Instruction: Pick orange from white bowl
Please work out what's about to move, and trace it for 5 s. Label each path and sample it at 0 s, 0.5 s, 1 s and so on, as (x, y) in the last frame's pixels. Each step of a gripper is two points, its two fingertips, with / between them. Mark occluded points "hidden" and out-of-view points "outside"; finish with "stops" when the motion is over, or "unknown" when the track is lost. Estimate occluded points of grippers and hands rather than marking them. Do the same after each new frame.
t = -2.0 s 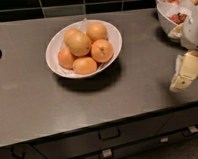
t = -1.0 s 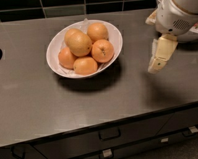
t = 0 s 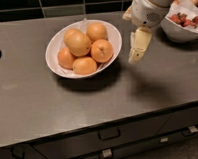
robot gripper: (132, 62)/(123, 17) (119, 59)/(111, 12) (104, 57)/(96, 9) (98, 59)/(89, 13) (88, 62)/(79, 20) (85, 60)/(79, 24) (83, 58)/(79, 28) (82, 57)/(80, 31) (81, 57)/(80, 32) stops

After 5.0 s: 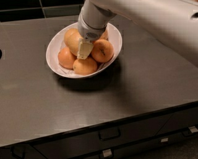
robot gripper: (81, 58)/(80, 33) (81, 58)/(81, 33) (82, 58)/(81, 33) (79, 56)/(79, 29) (76, 55)/(77, 26) (74, 54)/(75, 24) (73, 54)/(75, 24) (76, 56)/(78, 28) (76, 57)/(80, 29) (76, 58)/(80, 30) (76, 57)/(79, 28)

